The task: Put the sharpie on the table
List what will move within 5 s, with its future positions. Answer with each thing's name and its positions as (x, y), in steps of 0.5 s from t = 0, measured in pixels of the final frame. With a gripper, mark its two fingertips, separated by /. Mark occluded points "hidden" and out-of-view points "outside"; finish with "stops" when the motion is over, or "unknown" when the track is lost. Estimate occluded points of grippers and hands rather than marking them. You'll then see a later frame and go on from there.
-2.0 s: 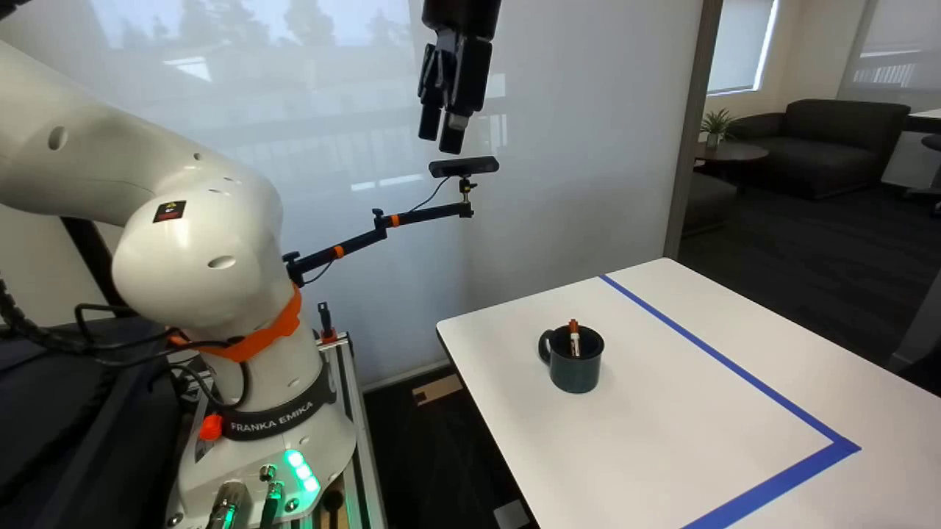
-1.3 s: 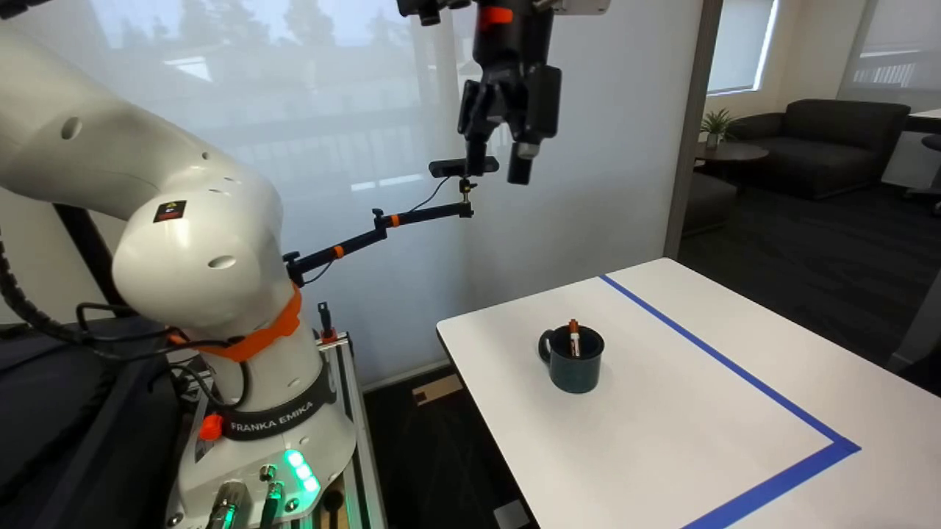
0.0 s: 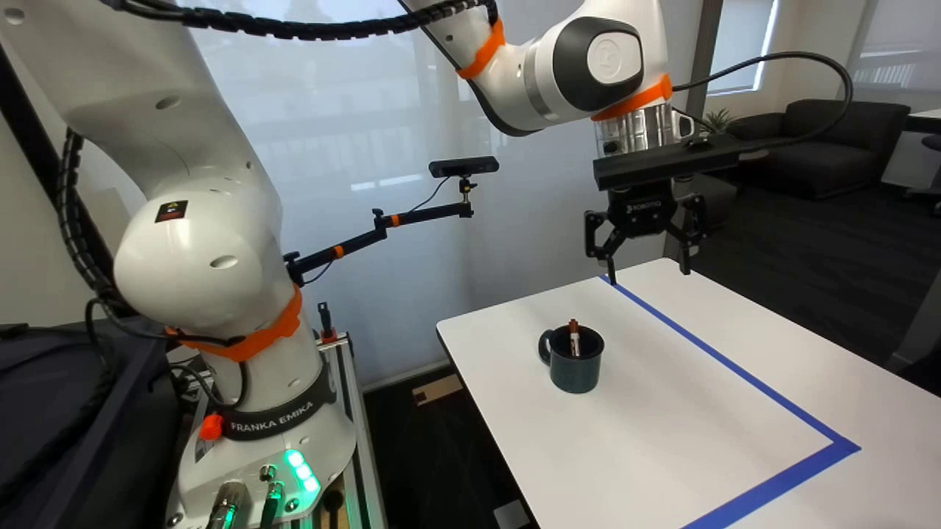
gripper: (683, 273)/(617, 283) (658, 261)/(605, 276) (639, 271)/(593, 283) (624, 277)/(581, 288) (624, 279)/(581, 290) (595, 307)/(553, 314) (583, 332)/(539, 336) (592, 342)/(546, 346) (592, 341)/(557, 343) (597, 340)/(565, 343) (601, 335)/(567, 339)

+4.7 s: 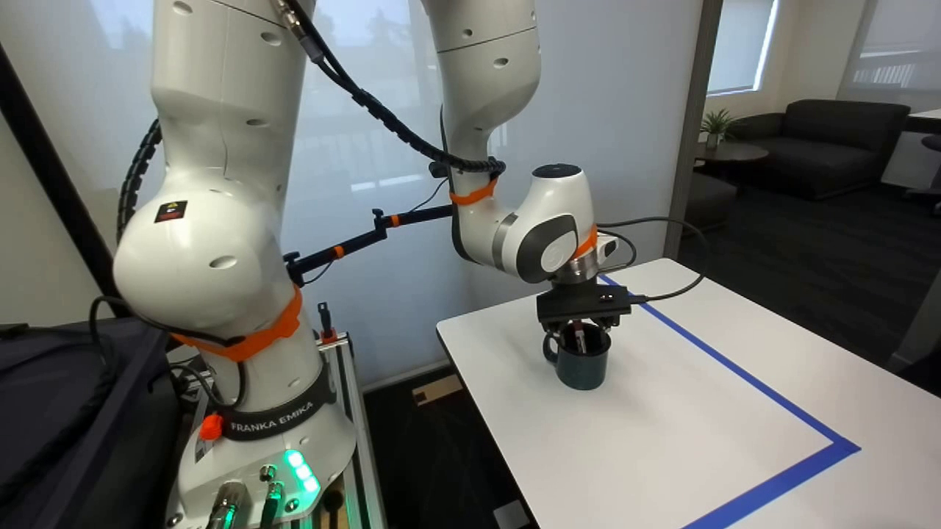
red-capped sharpie marker: (582, 345) (582, 345) (582, 345) (582, 345) (582, 344) (584, 329) (612, 329) (646, 375) (645, 416) (662, 417) (663, 417)
gripper: (601, 338)/(565, 341) (601, 334)/(570, 338) (593, 340)/(566, 343) (590, 344)/(574, 345) (587, 345)/(578, 346) (587, 325)/(578, 327) (618, 319)/(607, 321) (650, 365)/(638, 367) (649, 408)/(639, 409) (681, 405)/(649, 409) (673, 368)/(625, 373)

